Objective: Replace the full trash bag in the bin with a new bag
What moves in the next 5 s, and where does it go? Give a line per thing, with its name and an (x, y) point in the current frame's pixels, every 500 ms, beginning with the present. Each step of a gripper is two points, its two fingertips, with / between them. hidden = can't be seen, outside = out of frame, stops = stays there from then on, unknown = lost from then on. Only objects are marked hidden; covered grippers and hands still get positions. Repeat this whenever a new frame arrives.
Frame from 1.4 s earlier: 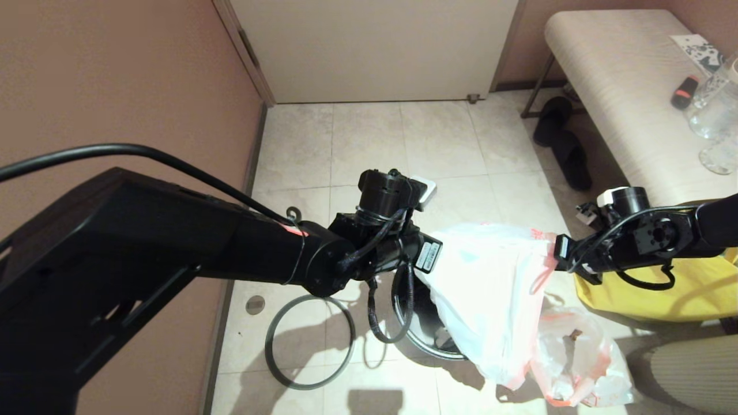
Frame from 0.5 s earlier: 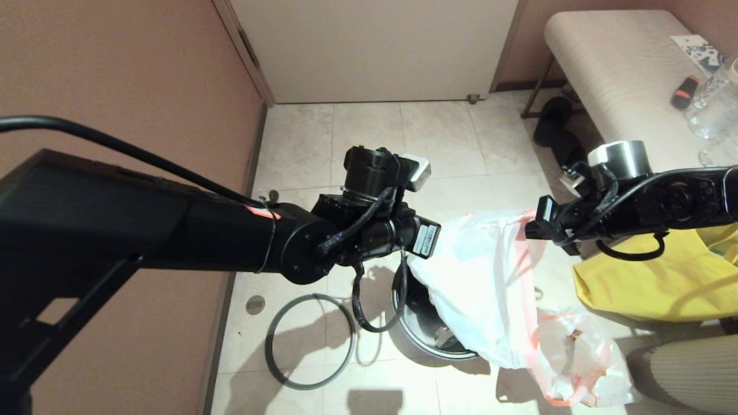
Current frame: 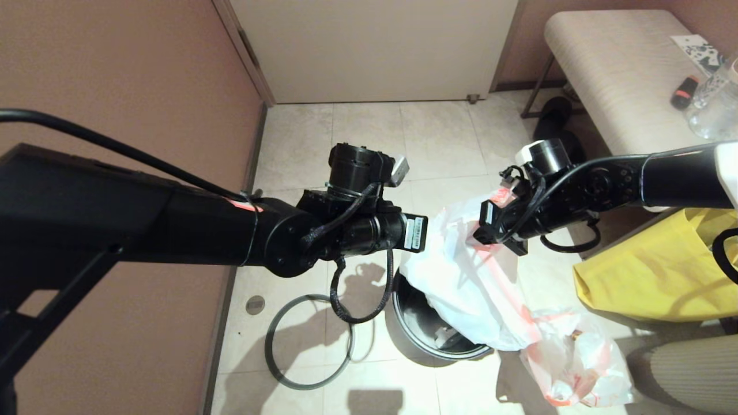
white trash bag with red drawstring: (468, 272) (471, 276) (475, 279) (476, 280) (476, 279) (476, 279) (476, 279) (474, 274) (475, 261) (459, 259) (455, 264)
robot's left gripper: (413, 224)/(414, 224) (389, 210)/(390, 211) (357, 209)/(357, 209) (358, 209)/(359, 209) (365, 207)/(366, 207) (369, 208)/(370, 208) (370, 206)/(371, 206) (389, 226)/(390, 226) (435, 280)/(436, 280) (397, 222)/(398, 222) (332, 156)/(332, 156)
robot's right gripper: (467, 239)/(468, 240) (446, 268)/(447, 269) (416, 277)/(417, 277) (455, 238)/(456, 239) (507, 223)/(522, 229) (513, 218)/(545, 231) (492, 225)/(523, 238) (494, 228)/(495, 229) (471, 209)/(472, 209) (437, 235)/(438, 235) (421, 292)/(422, 292)

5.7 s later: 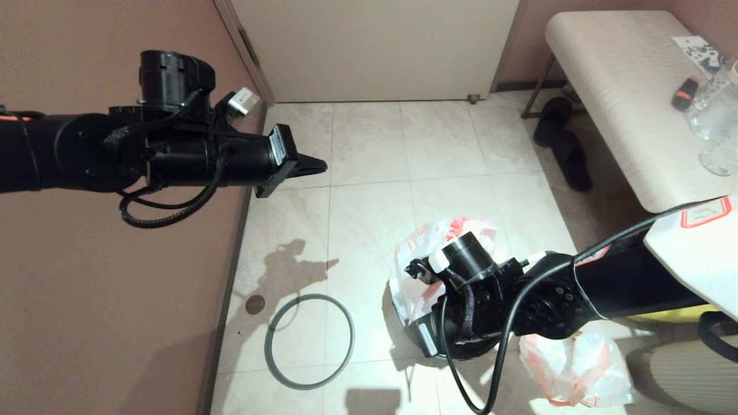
white trash bag with red drawstring: (447, 274) (452, 267) (453, 263) (454, 266) (461, 274) (472, 277) (470, 280) (467, 283) (473, 299) (474, 308) (481, 308)
round black trash bin: (445, 308) (445, 308) (445, 308) (445, 308) (445, 308) (450, 308) (453, 308) (455, 308) (461, 317) (466, 326) (470, 329)
robot's left gripper: (323, 168)/(324, 168) (324, 169)/(325, 169) (324, 169)/(325, 169) (320, 163)/(320, 162) (319, 161)/(319, 161) (314, 154)/(314, 153) (308, 149)/(308, 148) (312, 156)/(313, 155) (312, 155)/(313, 154) (315, 157)/(315, 156) (321, 162)/(321, 161)
robot's right gripper: (417, 331)/(418, 331) (414, 310)/(415, 310) (414, 284)/(415, 284) (444, 288)/(445, 287) (461, 302)/(461, 302) (496, 309)/(497, 308) (490, 306)/(491, 306) (461, 315)/(461, 314) (475, 342)/(475, 341) (484, 351)/(484, 350) (483, 336)/(483, 335)

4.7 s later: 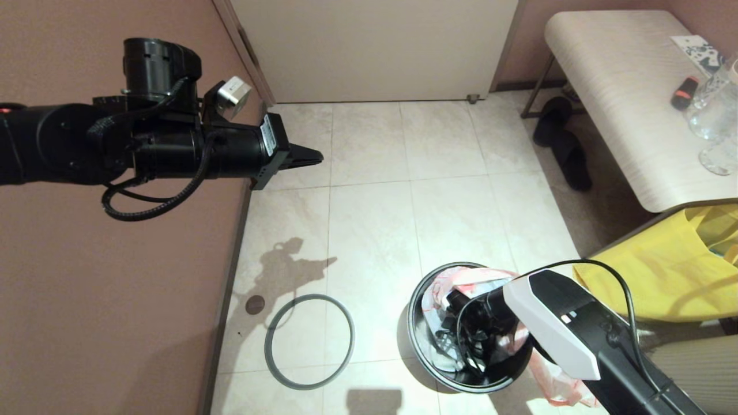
white trash bag with red drawstring: (474, 311) (485, 307) (490, 304) (490, 305) (490, 305) (492, 306) (494, 308) stops
robot's left gripper: (318, 159)/(319, 159) (325, 164)/(325, 163) (331, 165)/(332, 164) (330, 165)/(331, 164) (330, 164)/(331, 163) (333, 168)/(334, 167) (361, 197)/(362, 197) (396, 234)/(397, 233) (427, 289)/(445, 283) (437, 290)/(472, 282) (434, 293)/(474, 286)
robot's right gripper: (485, 352)/(486, 351) (484, 335)/(484, 334) (484, 353)/(485, 353) (483, 342)/(483, 342) (484, 326)/(485, 326) (488, 333)/(489, 333) (476, 328)/(477, 327) (496, 271)/(497, 270) (553, 194)/(555, 194) (571, 173)/(572, 173) (593, 158)/(594, 158)

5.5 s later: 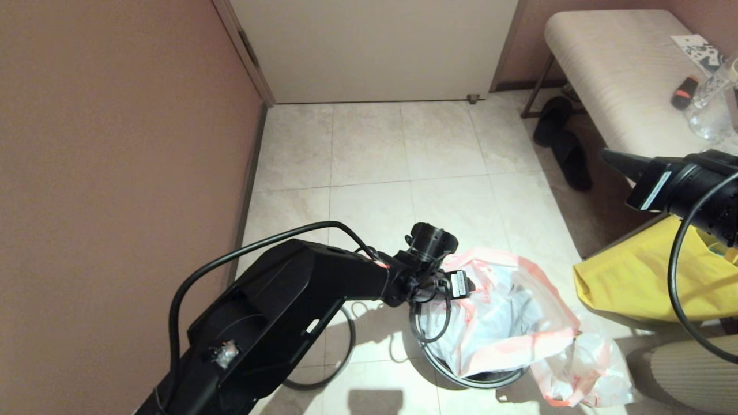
white trash bag with red drawstring: (498, 311) (499, 313) (499, 314) (499, 314) (498, 312) (493, 309) (487, 307) (494, 310) (500, 307) (506, 301) (510, 297)
robot's left gripper: (437, 290)/(470, 287) (452, 293)/(453, 293) (445, 283)/(446, 283) (440, 278)/(454, 277) (436, 284)/(470, 282) (434, 288)/(465, 290) (445, 288)/(446, 288) (441, 280)/(442, 280) (434, 282)/(435, 282) (446, 270)/(446, 270) (454, 264)/(455, 264)
robot's right gripper: (602, 152)/(603, 152) (603, 151)/(604, 151) (595, 156)/(596, 156) (591, 158)/(592, 158) (593, 156)/(594, 156) (596, 153)/(597, 153) (595, 153)/(597, 153) (597, 152)/(598, 152) (581, 169)/(582, 169) (550, 210)/(551, 210) (519, 254)/(520, 254)

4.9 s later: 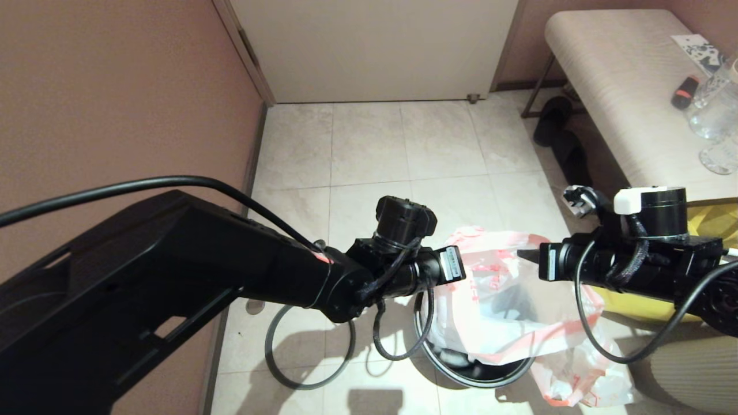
white trash bag with red drawstring: (511, 296) (505, 299) (498, 302) (492, 302) (491, 300) (491, 303) (489, 304) (485, 306) (483, 312) (492, 307) (485, 311)
robot's left gripper: (453, 265)/(454, 265) (460, 266)/(461, 266) (447, 268)/(448, 268) (450, 271)/(451, 270) (446, 268)/(447, 268) (442, 262)/(443, 262) (446, 259)/(447, 259) (437, 267)/(437, 267) (405, 309)/(406, 309) (409, 302)/(410, 302) (408, 303)/(409, 303)
robot's right gripper: (520, 251)/(521, 251) (506, 277)/(507, 277) (521, 278)/(522, 278) (498, 293)/(498, 293) (458, 298)/(459, 297) (452, 318)/(452, 318) (458, 324)/(458, 324) (473, 324)/(474, 324) (478, 316)/(479, 316) (488, 313)/(488, 313) (470, 319)/(471, 318)

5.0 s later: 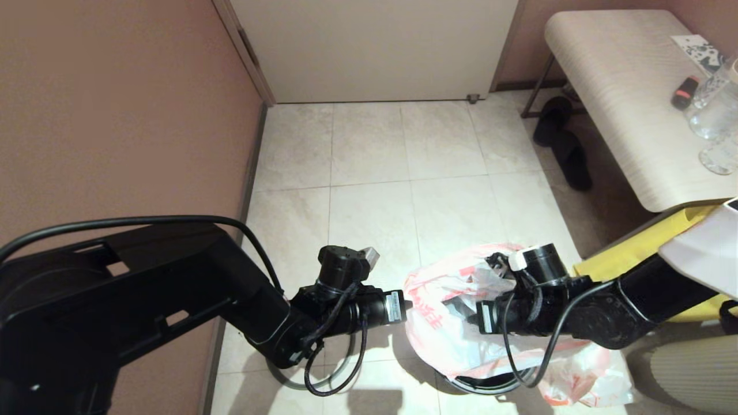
robot's left gripper: (408, 303)/(409, 303) (408, 303)/(409, 303) (407, 303)/(408, 302) (408, 297)/(408, 297) (408, 298)/(408, 298) (418, 293)/(422, 293) (394, 278)/(422, 279) (377, 271)/(413, 272) (385, 285)/(421, 288) (407, 288)/(407, 288) (407, 279)/(408, 279)
robot's right gripper: (470, 319)/(471, 318) (442, 307)/(443, 307) (460, 270)/(461, 270) (520, 274)/(521, 274) (542, 308)/(544, 308) (534, 312)/(536, 312) (538, 313)/(539, 313) (548, 312)/(550, 312) stops

